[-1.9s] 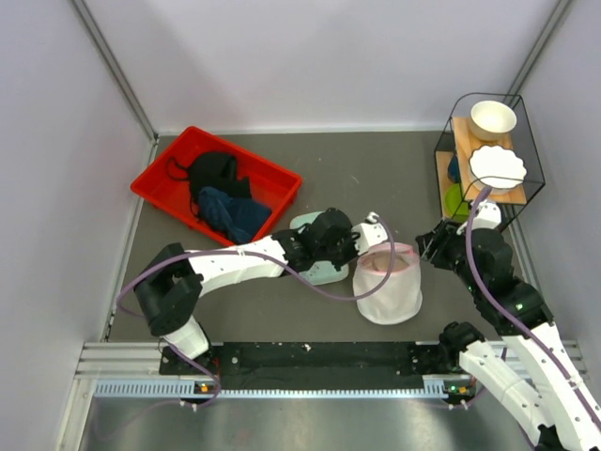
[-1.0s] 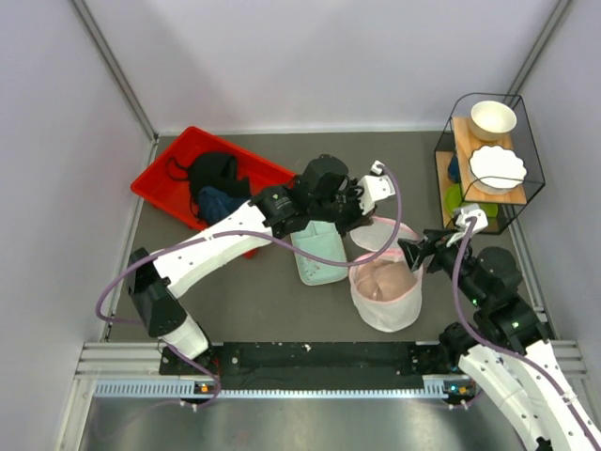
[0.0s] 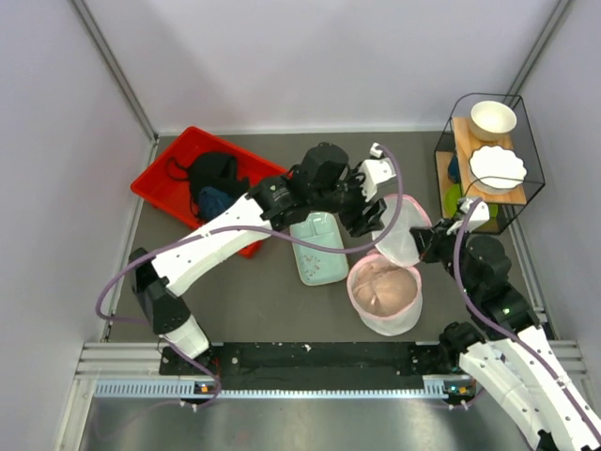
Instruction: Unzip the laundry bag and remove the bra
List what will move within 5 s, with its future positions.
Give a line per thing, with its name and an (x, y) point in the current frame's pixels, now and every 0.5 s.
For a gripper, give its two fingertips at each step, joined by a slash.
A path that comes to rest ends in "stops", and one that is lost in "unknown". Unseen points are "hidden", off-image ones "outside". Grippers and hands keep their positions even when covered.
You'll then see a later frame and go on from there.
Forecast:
beige bra: (384, 288) (388, 288) (387, 283) (382, 274) (353, 238) (326, 204) (260, 145) (212, 142) (195, 161) (186, 176) (182, 179)
robot's left gripper: (373, 204)/(382, 226) (363, 254)/(372, 265) (385, 275)/(396, 283) (387, 265)/(387, 265) (346, 197)/(346, 197) (315, 166)/(315, 166) (254, 105)/(254, 105) (190, 67)/(190, 67) (165, 98)/(165, 98) (184, 151)/(184, 151) (182, 163)/(211, 151)
robot's right gripper: (413, 228)/(413, 228) (422, 229)/(422, 229) (421, 231)/(421, 231) (423, 232)/(424, 232) (423, 232)/(424, 232) (423, 234)/(423, 234) (423, 234)/(423, 234) (422, 234)/(422, 234) stops

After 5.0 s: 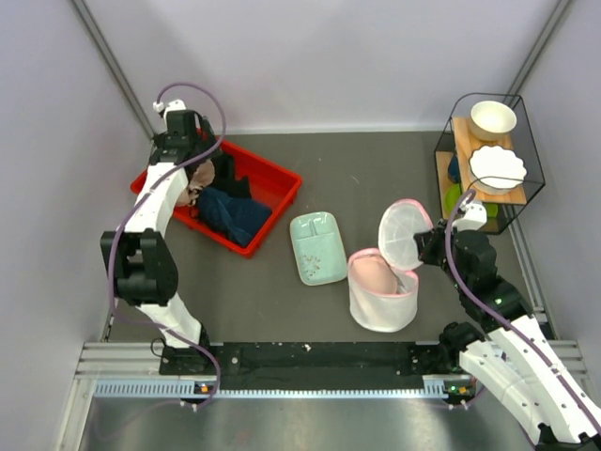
light pink bra: (376, 278) (373, 279) (370, 281) (378, 284) (379, 286) (379, 286) (379, 287) (378, 280) (314, 197) (258, 163) (233, 165)
robot's left gripper: (183, 161)/(212, 149) (239, 140)/(276, 142) (343, 220)/(369, 237) (371, 277)/(393, 295) (366, 265)/(390, 287) (361, 258)/(385, 281) (375, 280)/(376, 281) (371, 269)/(371, 269) (313, 179)/(313, 179) (214, 112)/(214, 112) (228, 157)/(228, 157)
robot's right gripper: (417, 235)/(417, 235) (419, 233)/(419, 233) (422, 234)/(422, 234) (425, 245)/(425, 245) (425, 243)/(425, 243) (423, 243)/(423, 243) (422, 244)/(422, 244) (421, 244)/(421, 244) (420, 243)/(420, 243) (419, 243)/(419, 243) (415, 241)/(415, 241)

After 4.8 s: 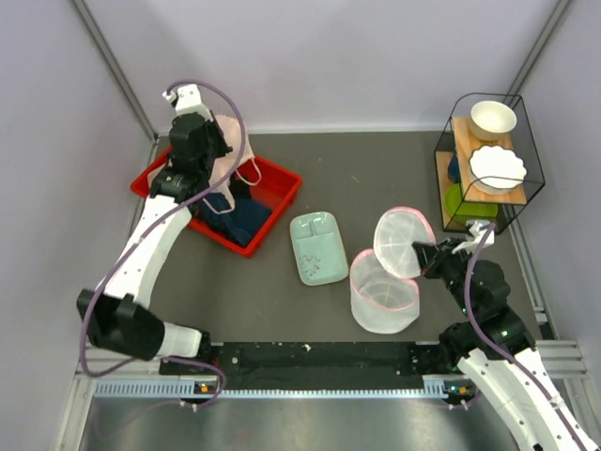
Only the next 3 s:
white mesh laundry bag with pink trim: (390, 272) (390, 270) (390, 269) (396, 267) (416, 267) (418, 279) (418, 279)
light pink bra: (227, 157) (243, 181) (250, 196) (244, 195) stops
robot's left gripper: (220, 132)/(220, 132) (243, 179)/(243, 179) (235, 184)/(257, 172) (216, 167)/(243, 156) (216, 189)/(244, 180) (218, 202)/(246, 195) (213, 214)/(242, 208)
robot's right gripper: (416, 242)/(416, 242) (415, 240)/(415, 240) (414, 240)/(414, 240) (425, 233)/(425, 233) (441, 226)/(473, 237) (395, 231)/(428, 231) (394, 235)/(428, 235)

